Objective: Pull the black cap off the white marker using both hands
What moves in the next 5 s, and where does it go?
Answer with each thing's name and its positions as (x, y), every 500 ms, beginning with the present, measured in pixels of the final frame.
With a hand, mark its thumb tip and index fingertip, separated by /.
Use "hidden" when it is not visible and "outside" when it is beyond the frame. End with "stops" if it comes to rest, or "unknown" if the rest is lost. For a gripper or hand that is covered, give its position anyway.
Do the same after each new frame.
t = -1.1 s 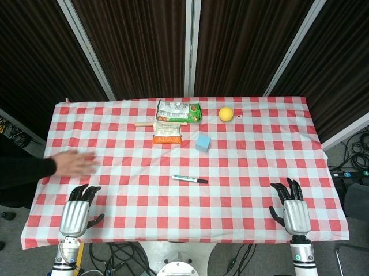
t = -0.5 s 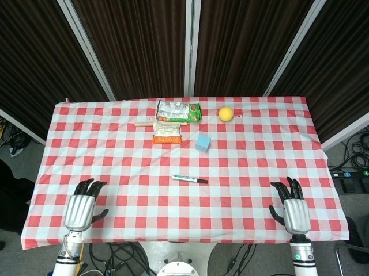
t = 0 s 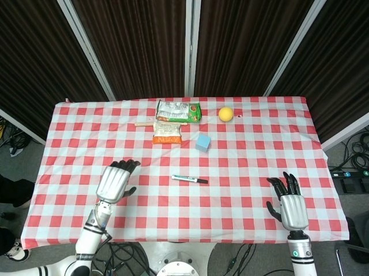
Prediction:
white marker: (188, 179) (188, 179) (188, 179) (188, 179) (188, 179) (187, 178) (193, 175) (195, 173) stops
black marker cap: (202, 181) (202, 181) (202, 181) (202, 181) (202, 181) (201, 177) (207, 173) (210, 171) stops
left robot hand: (135, 188)/(140, 163) (168, 186)/(174, 170) (181, 185)/(188, 171) (184, 183)/(190, 171) (182, 182)/(187, 173) (182, 181)/(186, 174) (185, 179)/(190, 170) (188, 177)/(192, 169) stops
right robot hand: (268, 202)/(268, 179) (266, 200)/(265, 177) (267, 199)/(266, 176) (266, 200)/(265, 177) (266, 200)/(265, 177) (267, 200)/(266, 177) (262, 197)/(259, 175) (241, 181)/(234, 164) (223, 175)/(216, 162) (215, 174)/(210, 165) (213, 174)/(208, 166)

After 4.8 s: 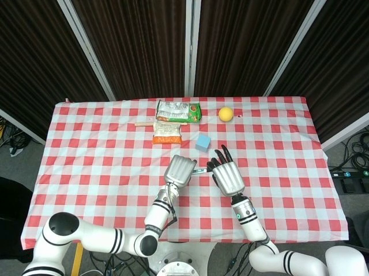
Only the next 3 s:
white marker: (197, 171) (198, 172) (198, 172) (195, 173) (178, 176) (167, 177) (166, 177)
black marker cap: (212, 170) (213, 170) (213, 171) (216, 170) (222, 170) (226, 170) (226, 170)
left robot hand: (190, 176)/(193, 167) (191, 177)/(194, 168) (191, 177)/(194, 168) (189, 177)/(191, 168) (173, 180)/(176, 170) (156, 181)/(160, 164) (145, 179)/(148, 155)
right robot hand: (213, 174)/(208, 166) (212, 174)/(209, 167) (212, 174)/(209, 167) (214, 173)/(211, 167) (221, 177)/(219, 169) (231, 183)/(228, 169) (240, 189)/(235, 167)

